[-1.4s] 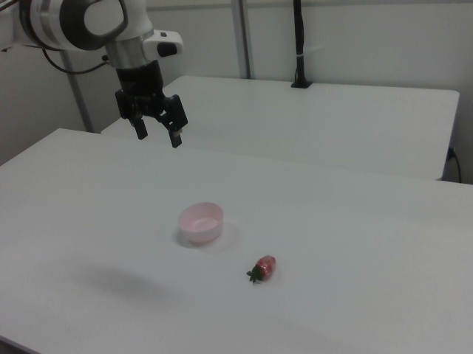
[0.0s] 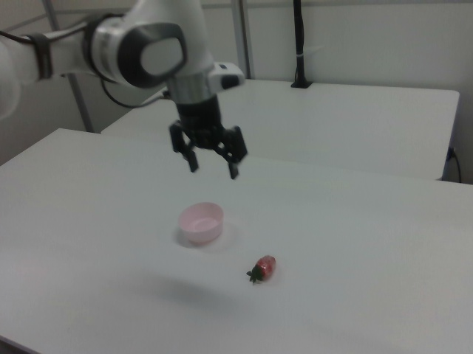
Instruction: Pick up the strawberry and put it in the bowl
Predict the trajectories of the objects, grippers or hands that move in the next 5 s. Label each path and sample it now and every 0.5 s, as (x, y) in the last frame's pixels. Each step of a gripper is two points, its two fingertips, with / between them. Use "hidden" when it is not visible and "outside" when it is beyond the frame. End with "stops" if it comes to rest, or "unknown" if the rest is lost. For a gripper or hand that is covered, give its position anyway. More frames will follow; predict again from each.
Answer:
red strawberry: (263, 268) (263, 268) (262, 268) (258, 264) (255, 262) (257, 264) (258, 266) (251, 256) (215, 223) (187, 199) (196, 214)
gripper: (232, 175)/(195, 170) (274, 242)/(246, 229) (276, 267)/(248, 255) (272, 274)/(256, 265) (245, 241)/(231, 233) (241, 242)/(228, 232) (266, 272)/(253, 255) (265, 271)/(259, 263) (231, 224)/(231, 224) (188, 216)/(187, 216) (199, 221)/(192, 213)

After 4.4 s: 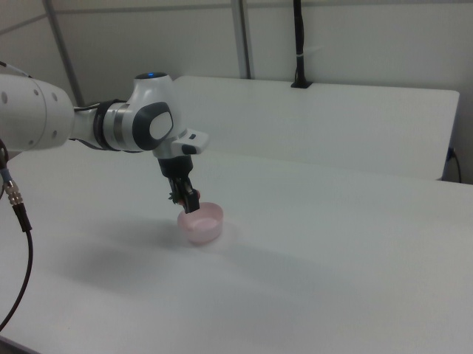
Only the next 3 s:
red strawberry: (186, 196) (194, 211) (201, 221) (205, 221) stops
gripper: (190, 214)/(190, 214) (197, 221)/(193, 216) (204, 210)/(190, 195) (181, 174)/(170, 161) (150, 152)/(130, 142) (170, 142)/(137, 138) (180, 136)/(148, 131)

